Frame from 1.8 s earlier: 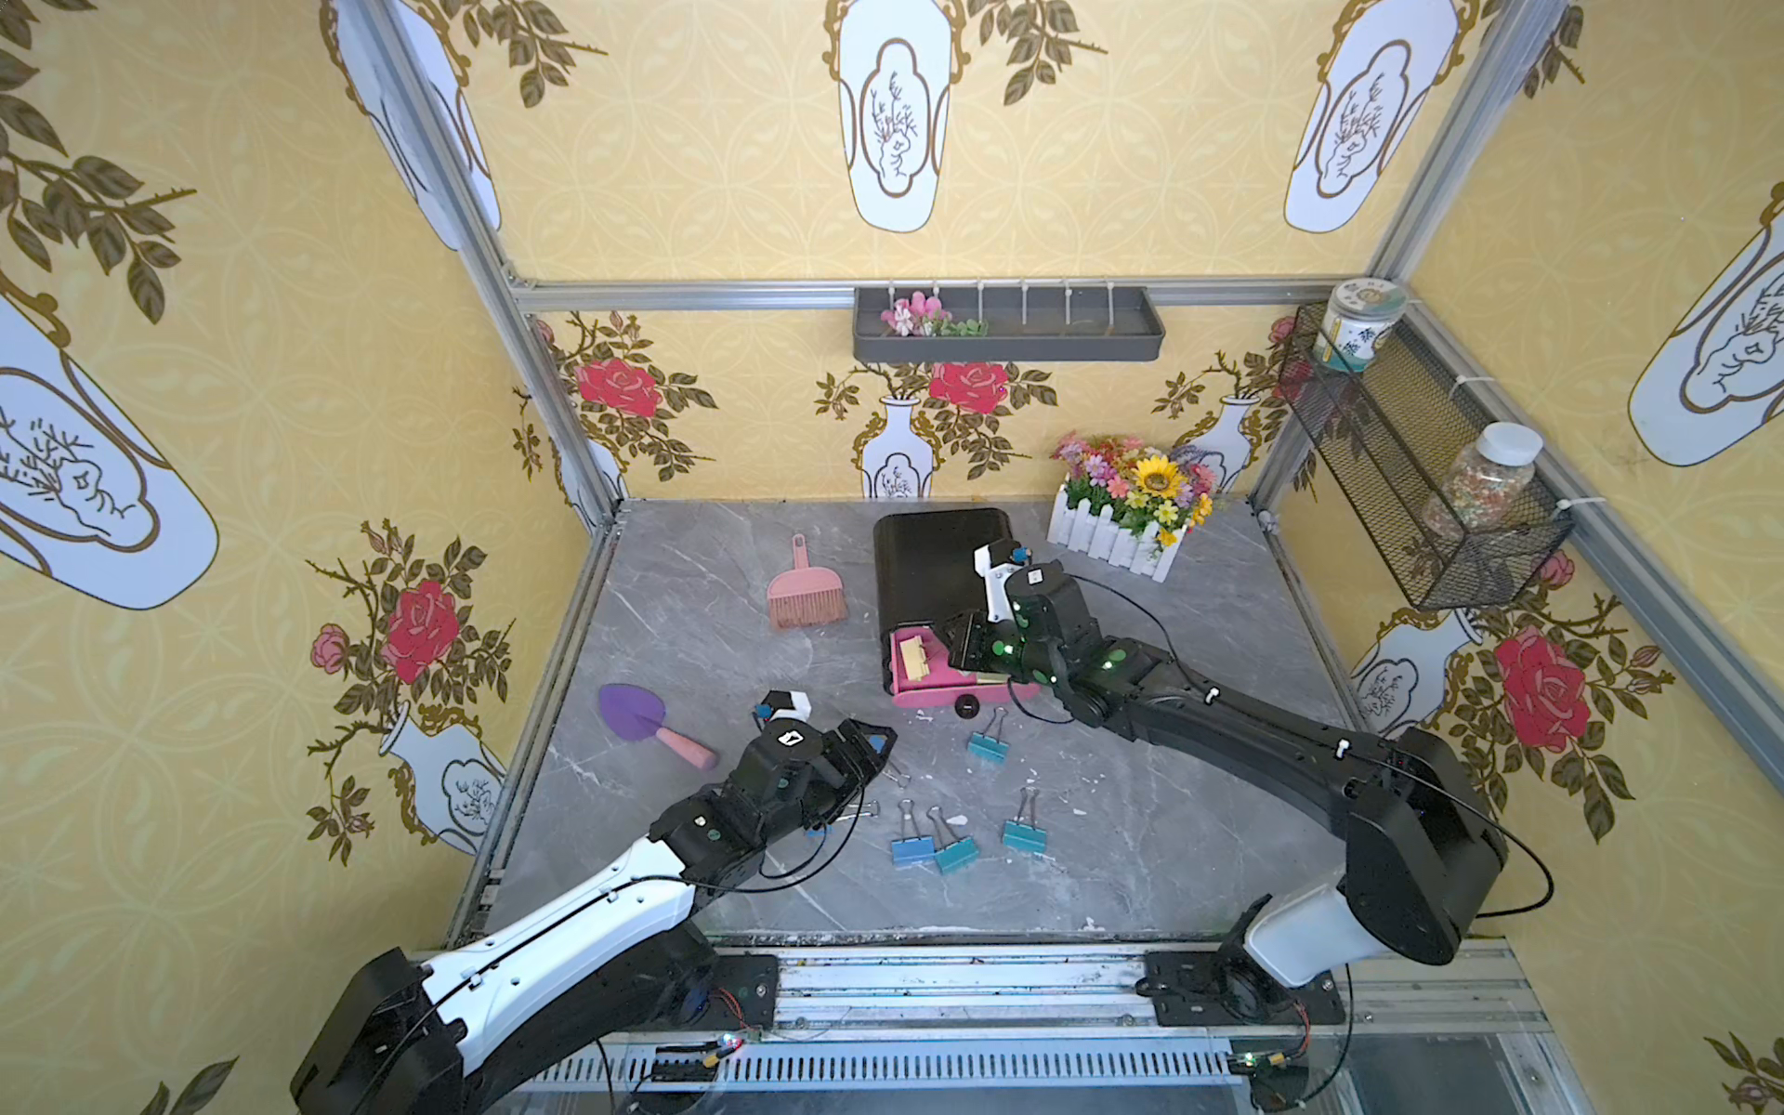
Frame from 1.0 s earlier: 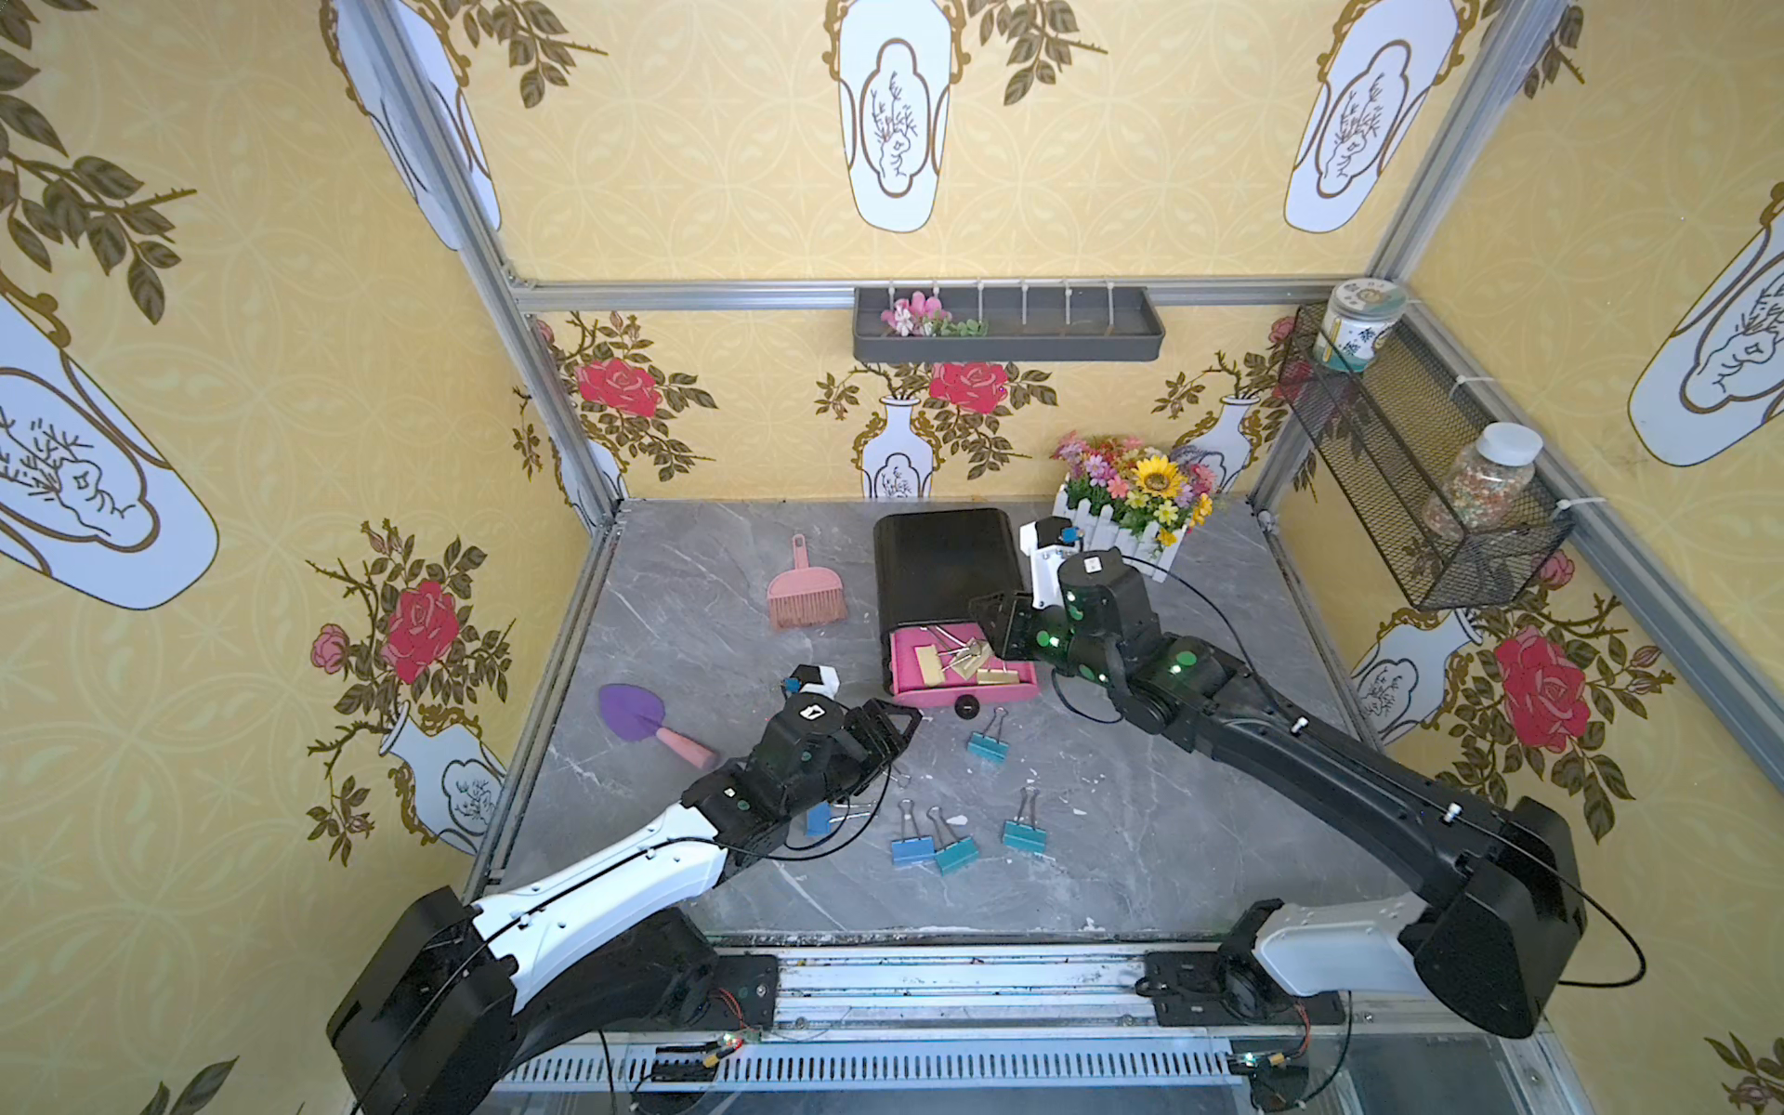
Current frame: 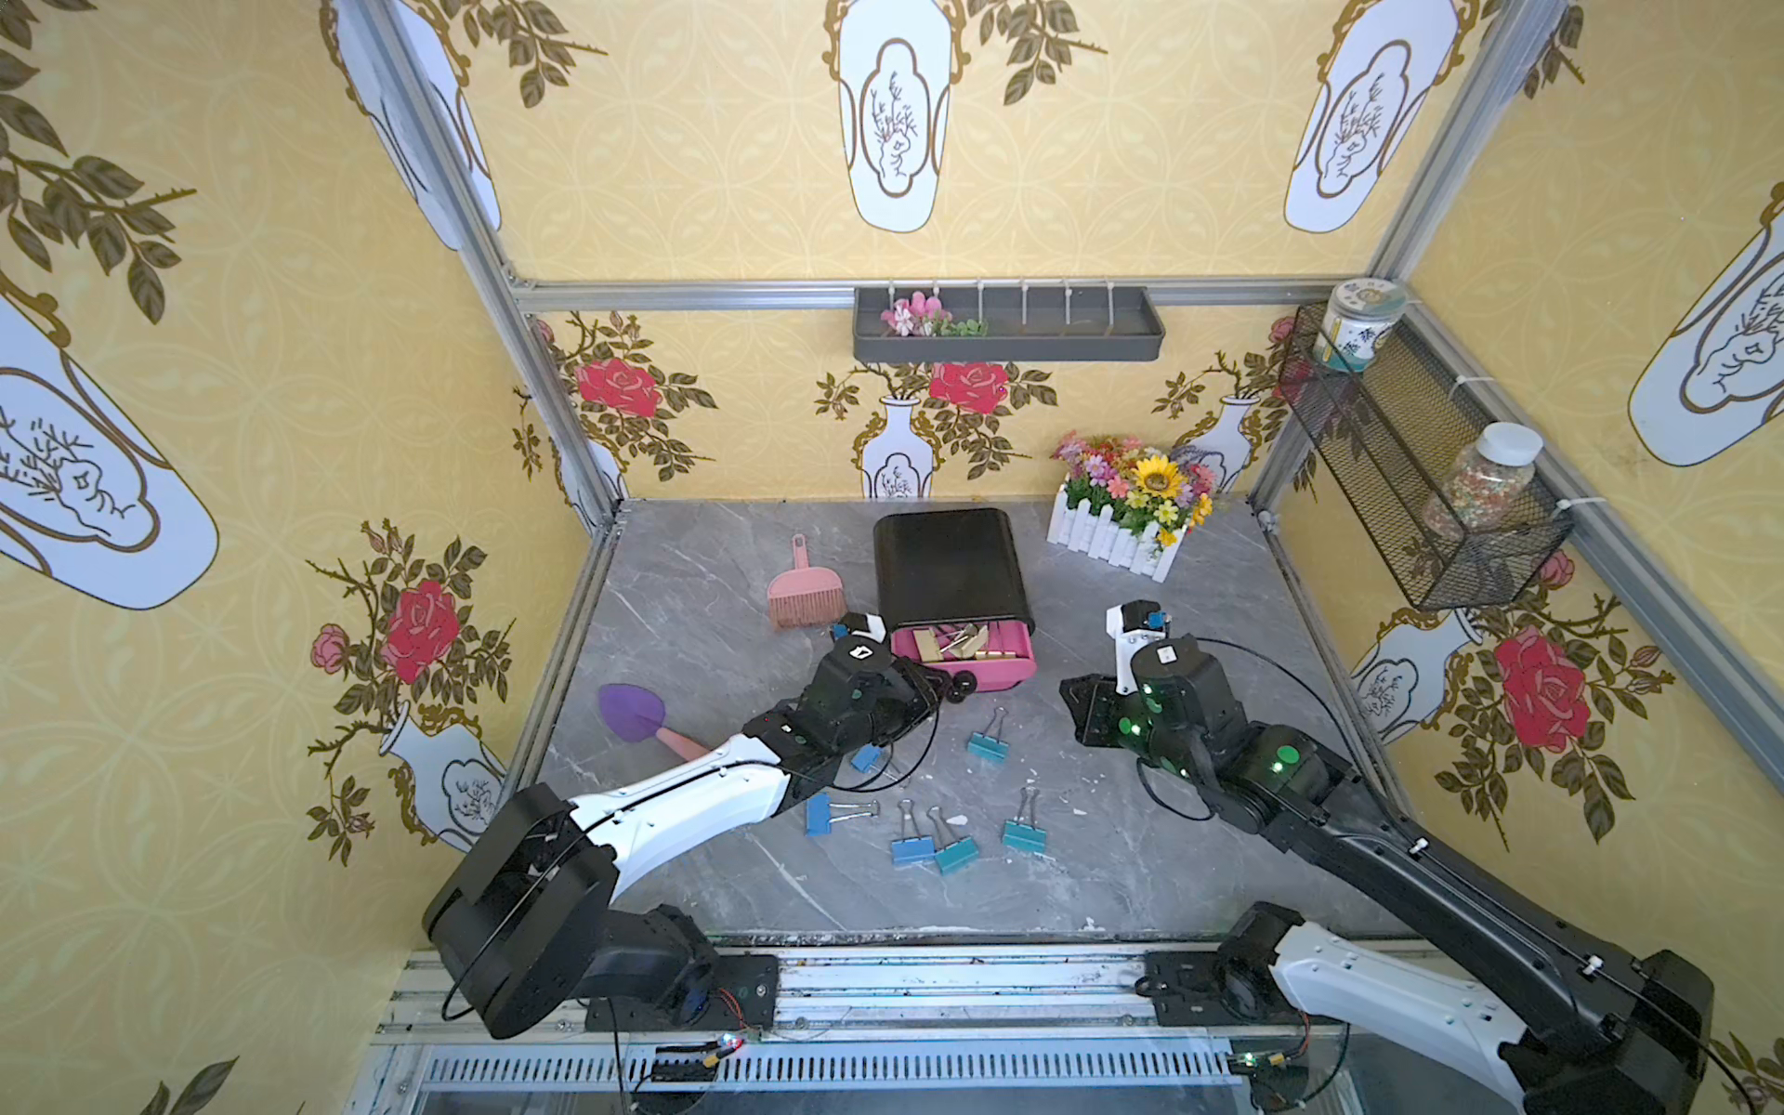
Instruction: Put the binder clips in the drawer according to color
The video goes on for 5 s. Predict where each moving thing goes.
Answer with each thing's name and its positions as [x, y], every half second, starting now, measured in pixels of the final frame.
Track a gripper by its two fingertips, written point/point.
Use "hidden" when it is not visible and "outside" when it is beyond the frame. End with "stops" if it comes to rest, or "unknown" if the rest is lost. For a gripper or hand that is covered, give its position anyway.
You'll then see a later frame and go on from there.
robot's left gripper: [941, 683]/[949, 676] [939, 647]/[949, 637] [946, 642]/[960, 629] [925, 701]/[954, 679] [938, 694]/[955, 673] [958, 679]/[965, 657] [963, 679]/[969, 657] [968, 673]/[974, 652] [970, 671]/[974, 657] [962, 690]/[968, 667] [949, 695]/[955, 670]
robot's right gripper: [1061, 685]/[1072, 686] [1065, 698]/[1076, 699] [1063, 724]/[1076, 726] [1031, 725]/[1058, 730] [1051, 711]/[1077, 717] [1066, 716]/[1092, 722] [1074, 721]/[1101, 727] [1076, 721]/[1103, 727] [1075, 728]/[1104, 734] [1077, 662]/[1092, 679] [1046, 628]/[1058, 645]

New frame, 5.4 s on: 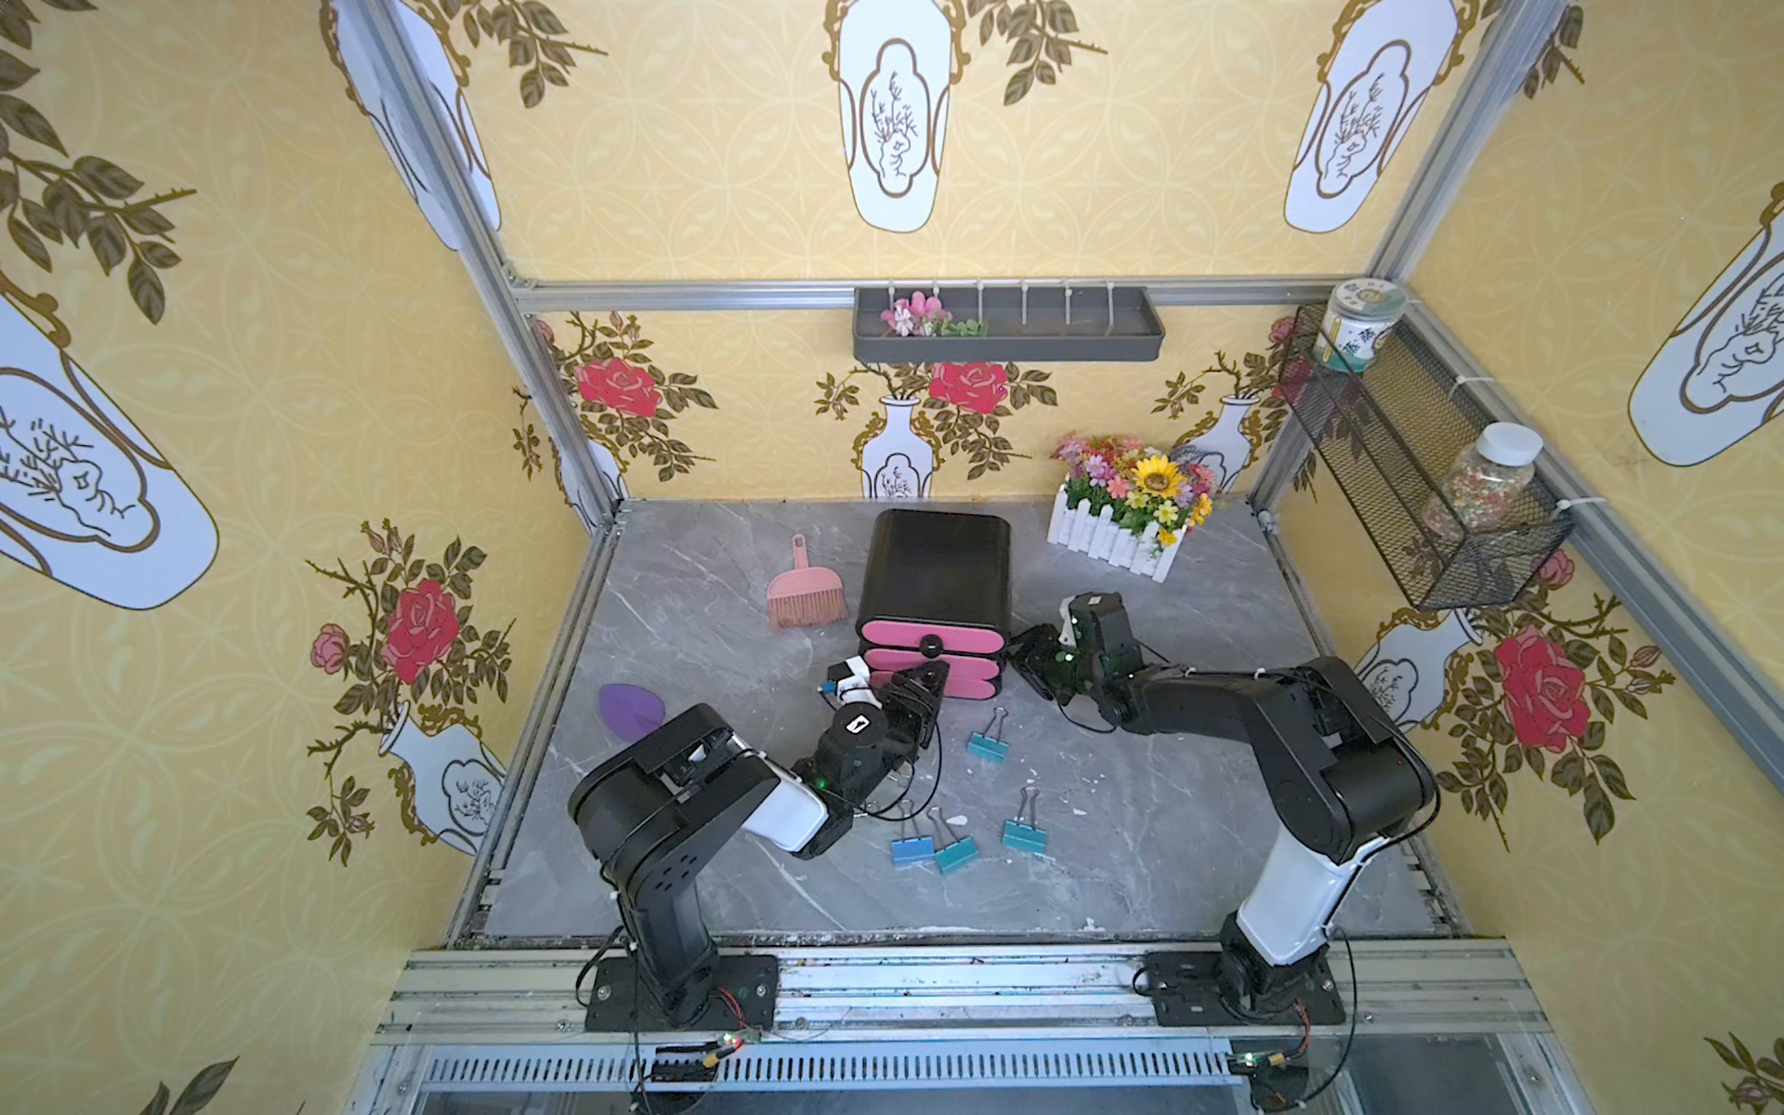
robot's left gripper: [940, 691]/[946, 665] [914, 697]/[920, 672] [927, 690]/[932, 668] [932, 681]/[936, 662] [931, 685]/[933, 670] [924, 724]/[926, 708] [922, 741]/[924, 725] [916, 756]/[918, 728] [907, 768]/[910, 732] [886, 761]/[893, 724] [847, 764]/[877, 728]
robot's right gripper: [1000, 645]/[1013, 660] [1012, 649]/[1026, 667] [1039, 649]/[1056, 668] [1055, 665]/[1072, 684] [1061, 669]/[1079, 689] [1064, 680]/[1082, 699] [1051, 690]/[1071, 708] [1037, 704]/[1060, 720] [1037, 740]/[1071, 754] [1009, 796]/[1050, 801] [997, 811]/[1045, 818]

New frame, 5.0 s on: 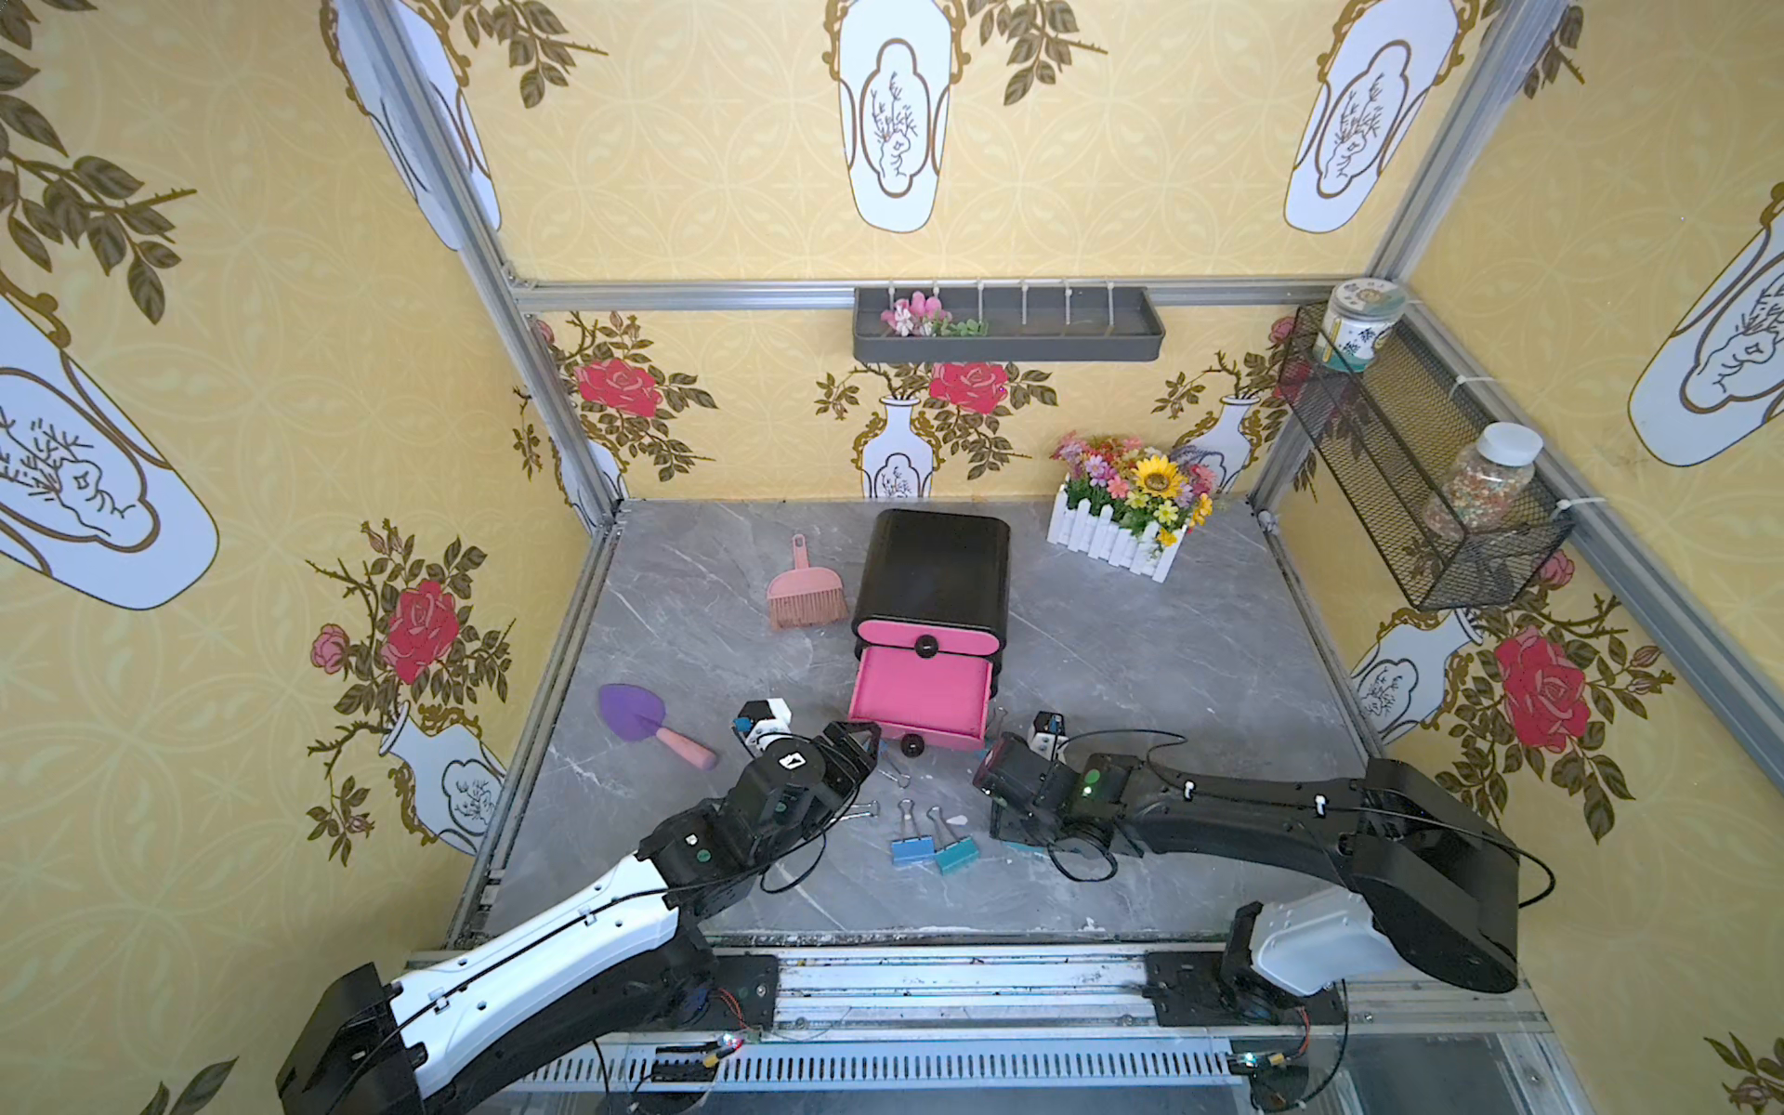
robot's left gripper: [847, 764]/[877, 728] [841, 767]/[873, 733] [840, 772]/[872, 738] [840, 773]/[872, 739] [840, 771]/[872, 737] [820, 753]/[849, 716] stops
robot's right gripper: [997, 811]/[1045, 818] [995, 828]/[1045, 837] [1000, 833]/[1052, 843] [1004, 840]/[1045, 848] [1008, 829]/[1045, 835] [958, 746]/[1000, 744] [887, 709]/[924, 705] [876, 698]/[913, 696] [873, 692]/[915, 690] [880, 692]/[930, 688] [925, 836]/[979, 811]

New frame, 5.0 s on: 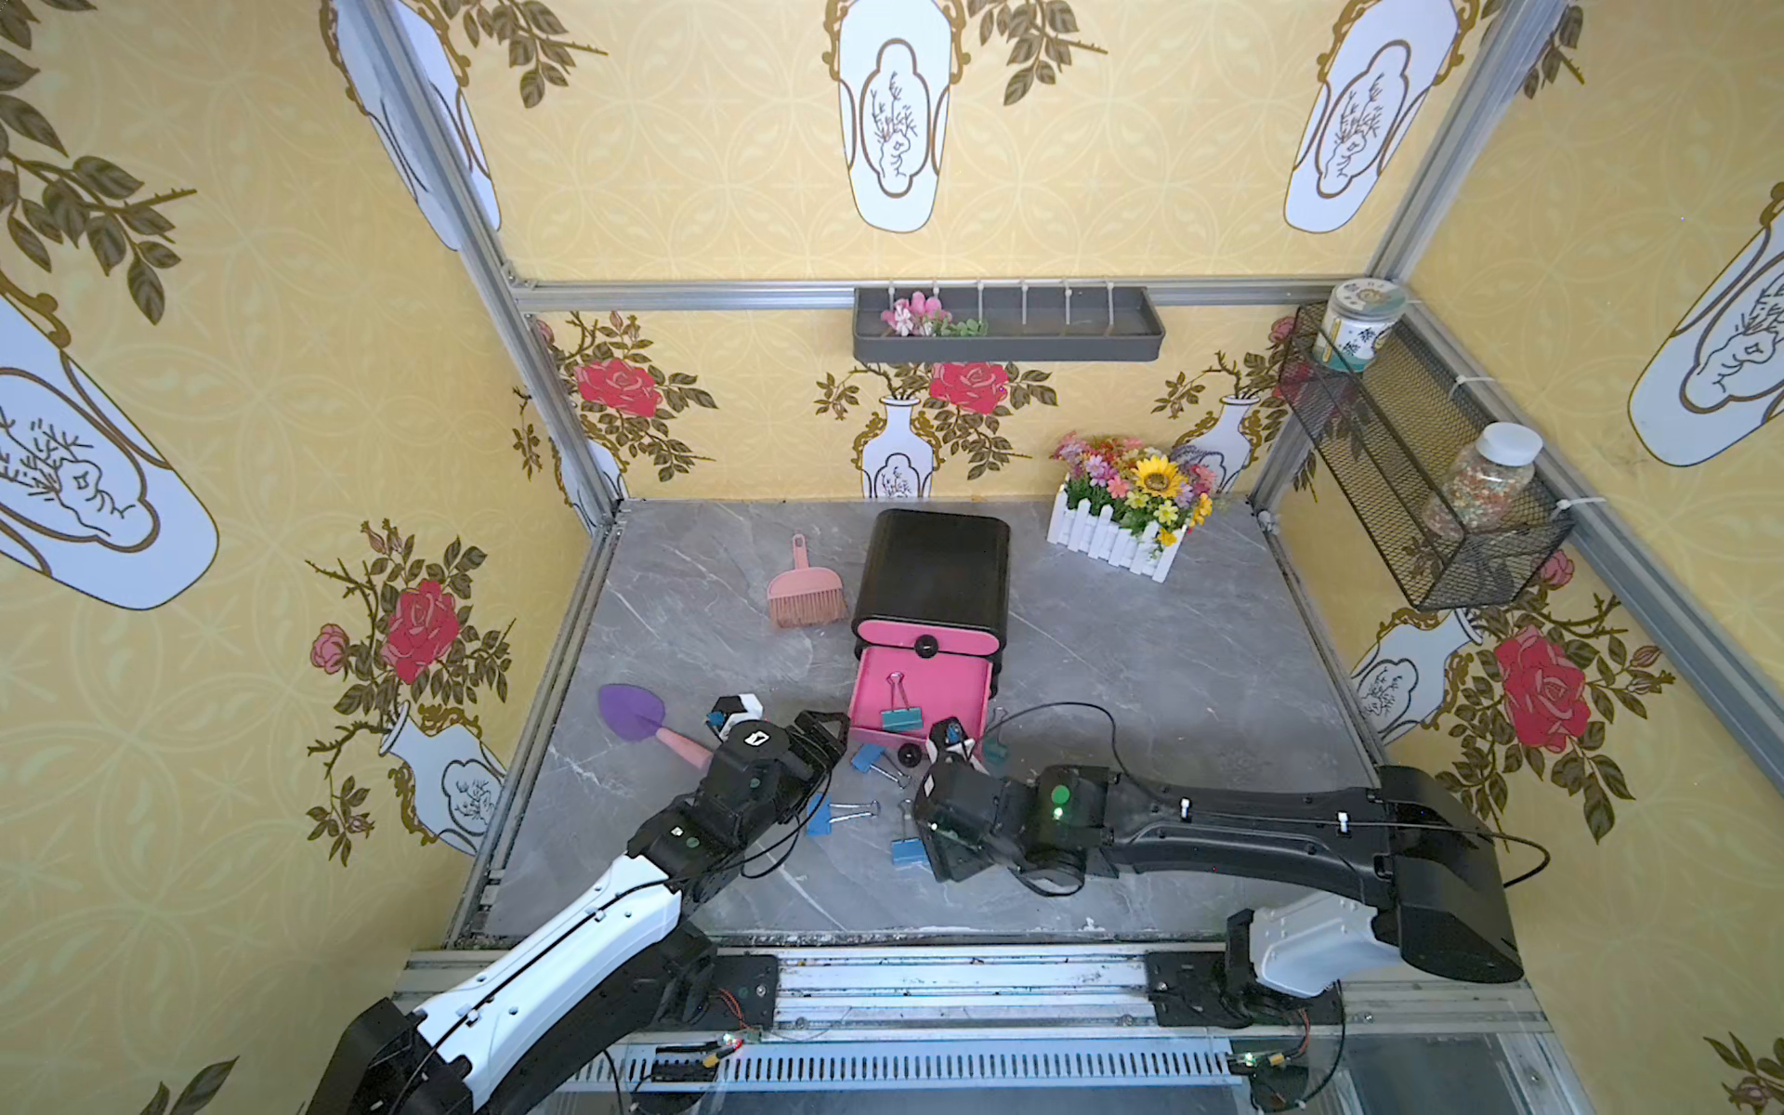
teal binder clip: [900, 708] [900, 708] [900, 708] [900, 708] [900, 708] [900, 708] [900, 708] [900, 708] [896, 717] [895, 726] [898, 750]
teal binder clip: hidden hidden hidden hidden hidden hidden hidden hidden [928, 722] [933, 729] [942, 755]
robot's right gripper: [925, 836]/[979, 811] [933, 870]/[990, 844] [936, 870]/[979, 851] [943, 866]/[977, 850] [981, 868]/[1016, 848] [955, 743]/[989, 728] [930, 730]/[963, 714] [924, 711]/[956, 697] [924, 706]/[970, 688] [1023, 716]/[1059, 717] [1012, 741]/[1040, 745]

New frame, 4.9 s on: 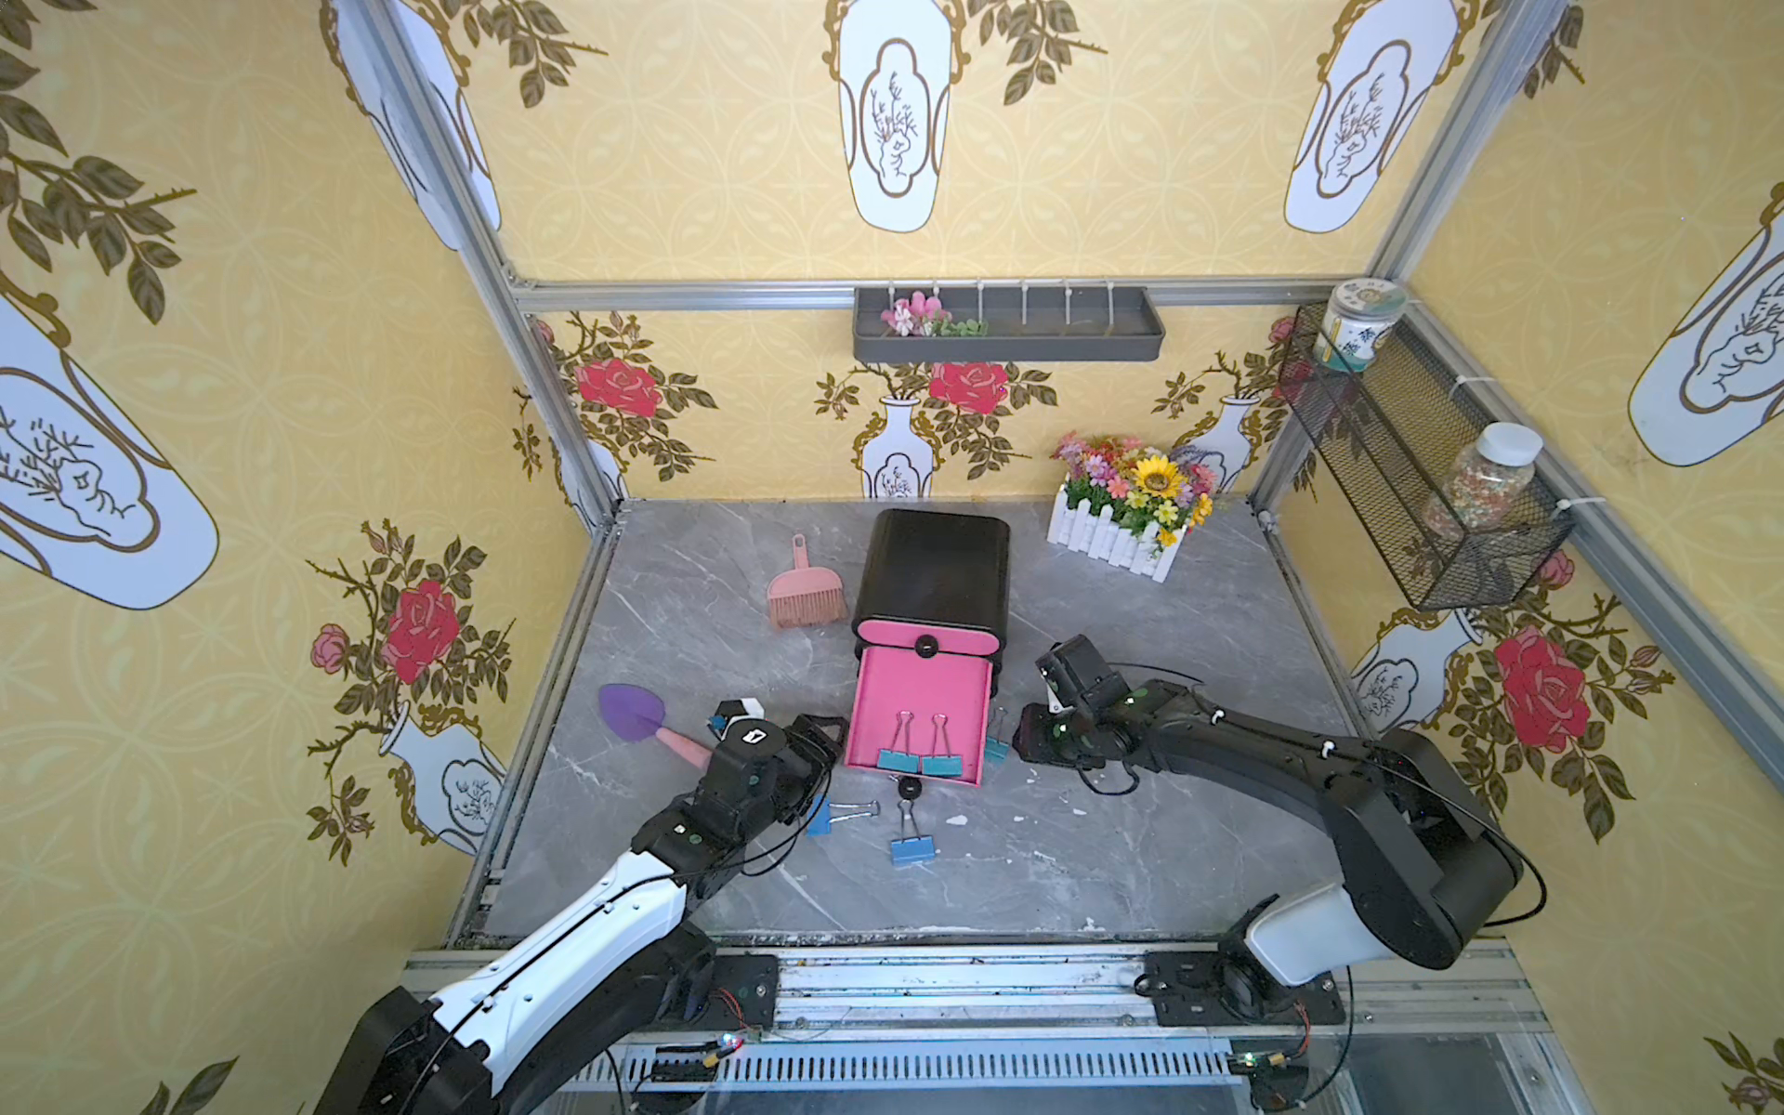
teal binder clip: [987, 741] [987, 741] [987, 741] [990, 743] [1013, 755] [1037, 767] hidden hidden hidden hidden hidden
robot's right gripper: [1013, 742]/[1042, 747] [1003, 732]/[1026, 735] [999, 730]/[1021, 734] [1000, 732]/[1020, 736] [1035, 748]/[1051, 751] [1029, 740]/[1061, 745] [1017, 754]/[1065, 768] [1014, 765]/[1060, 778] [1023, 768]/[1055, 777] [1001, 727]/[1038, 730] [902, 736]/[937, 728]

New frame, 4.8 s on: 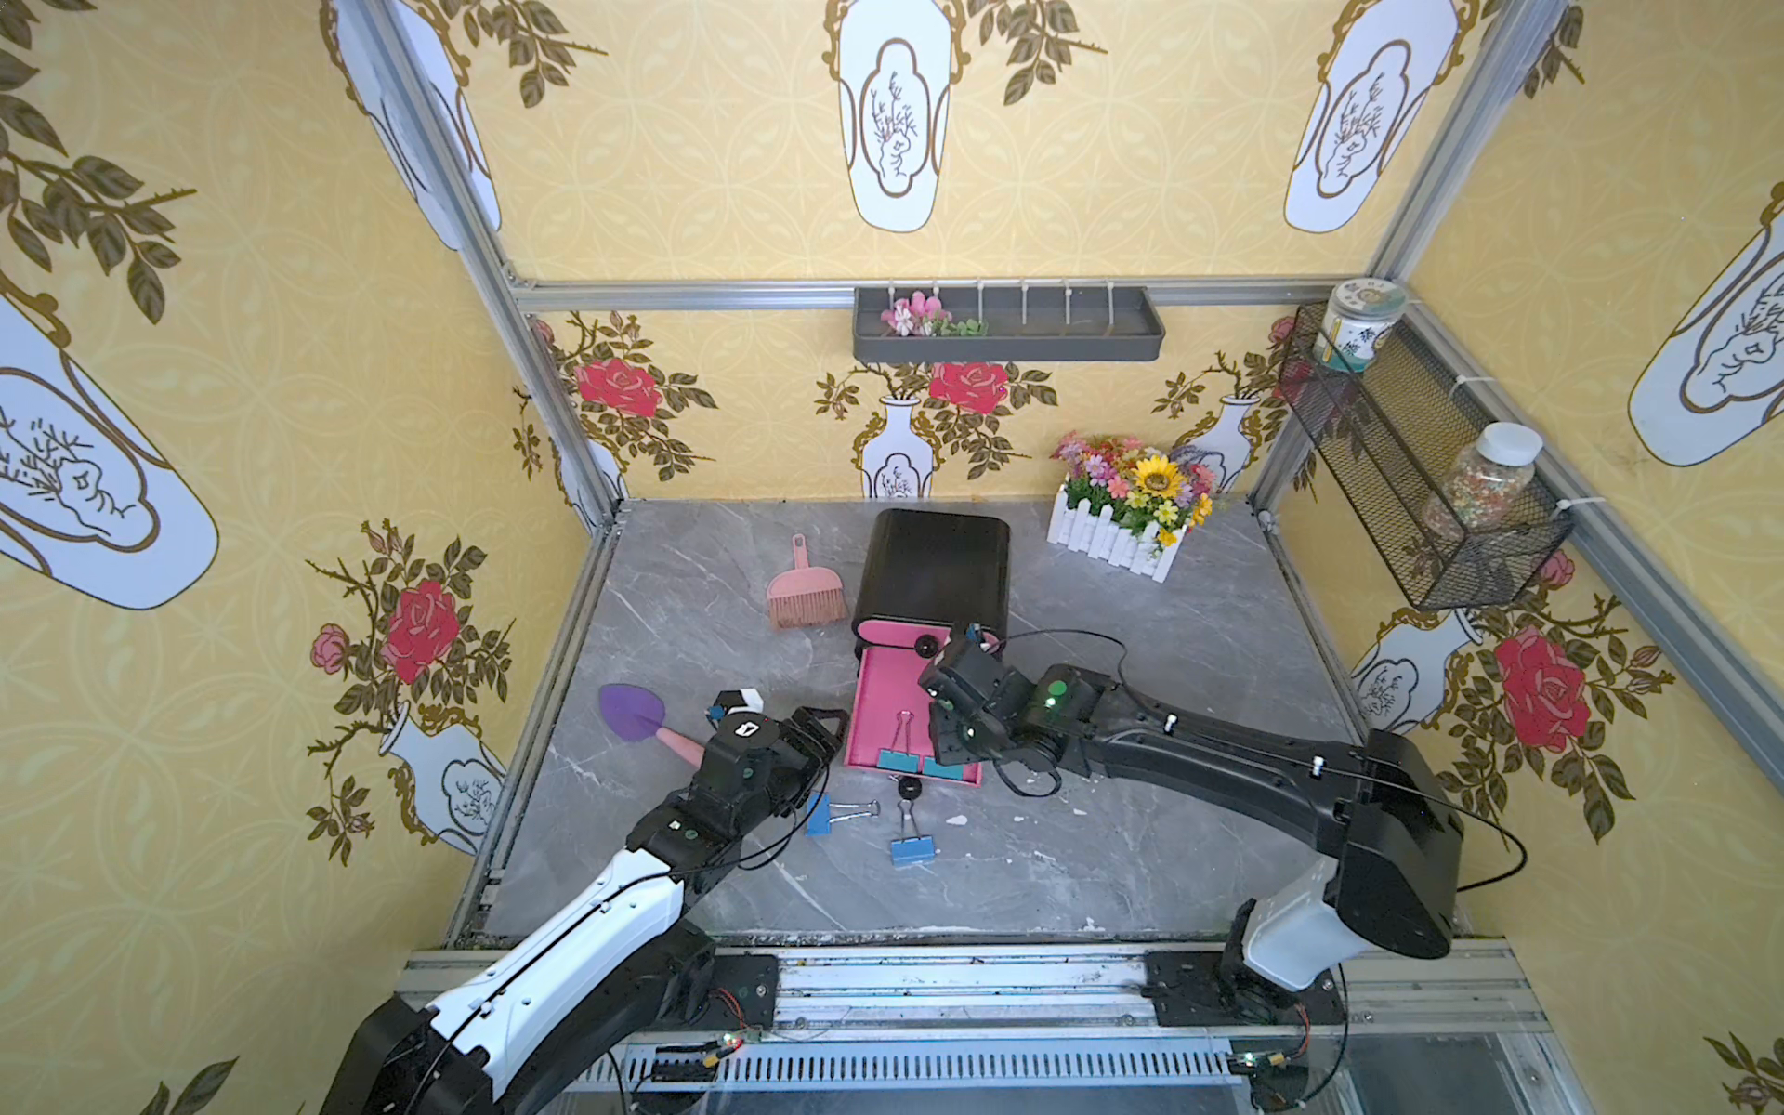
robot's left gripper: [822, 750]/[845, 714] [814, 760]/[836, 723] [818, 766]/[840, 728] [820, 762]/[843, 726] [830, 763]/[837, 754] [842, 798]/[850, 788] [880, 813]/[903, 799] [896, 798]/[922, 794] [898, 791]/[923, 788] [906, 788]/[923, 786] [909, 749]/[927, 747]
robot's right gripper: [934, 729]/[970, 724] [892, 728]/[926, 720] [891, 724]/[926, 715] [887, 725]/[936, 712] [959, 726]/[995, 719] [1023, 725]/[1058, 726] [1041, 712]/[1077, 716] [1052, 707]/[1088, 712] stops

